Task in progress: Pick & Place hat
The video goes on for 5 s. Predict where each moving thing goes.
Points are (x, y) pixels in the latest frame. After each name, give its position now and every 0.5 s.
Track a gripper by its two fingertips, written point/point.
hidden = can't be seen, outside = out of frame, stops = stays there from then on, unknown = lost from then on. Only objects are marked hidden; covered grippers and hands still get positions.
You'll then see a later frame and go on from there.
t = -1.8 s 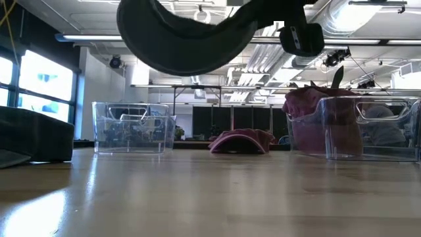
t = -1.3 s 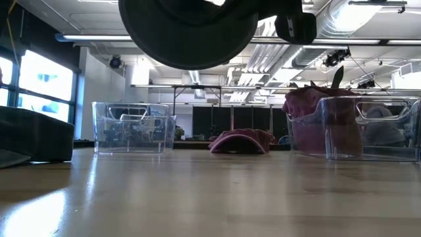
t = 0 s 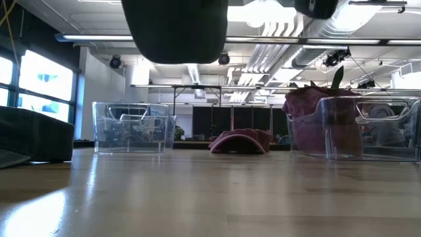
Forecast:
dark green baseball cap: (175, 21) hidden hidden (347, 9) (350, 12) (360, 10) (199, 24) (165, 18) (169, 12) (168, 13) (165, 12)

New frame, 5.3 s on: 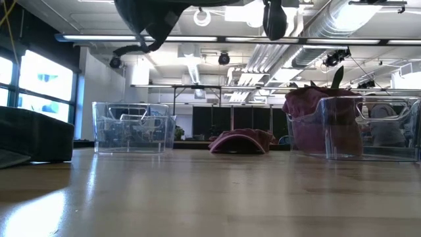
dark green baseball cap: (161, 11) hidden hidden (164, 3) (138, 39) (143, 67) (148, 94) (150, 112) stops
robot's left gripper: outside outside outside outside outside (146, 37)/(145, 37) (149, 66)/(149, 66) (152, 88)/(152, 89) (152, 89)/(153, 92) (146, 81)/(147, 81) (120, 40)/(127, 31)
robot's right gripper: outside outside outside outside/(275, 4) outside/(281, 5) outside/(274, 17) (258, 0)/(265, 25) (256, 1)/(263, 26) outside/(260, 25) outside/(262, 22) outside/(274, 11)

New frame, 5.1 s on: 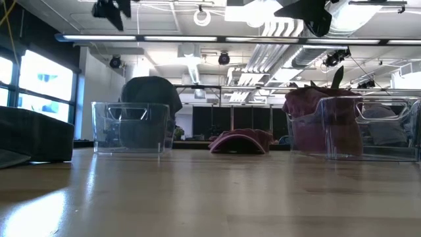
maroon baseball cap: (241, 142) (241, 142) (241, 142) (241, 142) (240, 139) (233, 119) (220, 62) (220, 9) (224, 1) (225, 1) hidden
robot's left gripper: (120, 28)/(127, 16) (71, 21)/(85, 4) (123, 42)/(141, 14) (108, 38)/(118, 12) (104, 38)/(113, 12) outside outside outside outside outside outside
robot's right gripper: outside/(273, 14) (275, 10)/(274, 32) (245, 78)/(242, 84) (235, 131)/(232, 119) (236, 141)/(235, 132) (234, 93)/(234, 93) (261, 21)/(261, 22) outside outside outside outside

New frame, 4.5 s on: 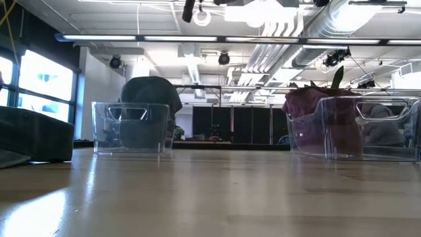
maroon baseball cap: (225, 1) hidden hidden hidden (182, 61) (215, 67) (227, 67) (223, 74) (220, 75) (255, 47) (284, 27)
robot's left gripper: outside outside outside outside (196, 29)/(196, 29) (199, 47)/(199, 47) (211, 47)/(211, 47) (212, 46)/(212, 46) (213, 45)/(213, 45) (213, 34)/(219, 22) outside
robot's right gripper: outside outside outside outside outside/(300, 13) outside/(248, 13) (216, 21)/(225, 34) (208, 34)/(222, 44) (209, 55)/(216, 56) (236, 16)/(236, 17) outside

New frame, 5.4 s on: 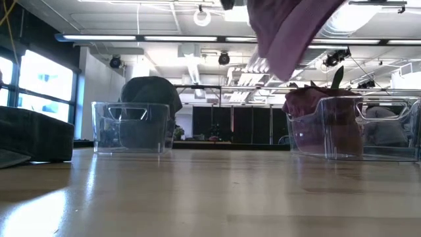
maroon baseball cap: (289, 25) (275, 26) (271, 23) (272, 30) (272, 37) (288, 40) (336, 50) (342, 90) (341, 108) (340, 116) (340, 119)
robot's left gripper: outside outside outside outside outside outside (234, 7)/outside (236, 12)/outside (236, 15)/outside (232, 25)/(235, 7) (168, 7)/outside
robot's right gripper: outside outside outside outside outside outside outside (322, 58)/(322, 58) (323, 78)/(321, 76) (319, 60)/(317, 53) (302, 34)/(303, 41)

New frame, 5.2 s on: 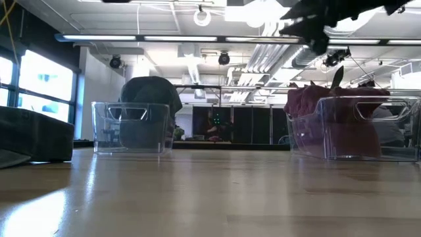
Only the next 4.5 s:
dark green baseball cap: (30, 137) (35, 139) (90, 142) (141, 143) (141, 143) (139, 140) (137, 140) (140, 130) (145, 113) (149, 96)
robot's left gripper: outside outside (124, 90)/(126, 85) (80, 33)/(56, 15) (144, 122)/(105, 139) (122, 110)/(112, 123) (123, 44)/(123, 44) (103, 101)/(87, 107) (111, 129)/(96, 149) (134, 77)/(134, 77)
robot's right gripper: (279, 20)/(279, 31) outside/(256, 5) outside outside/(257, 0) (266, 3)/(263, 13) (275, 2)/(272, 11) outside/(276, 5) outside/(275, 6) stops

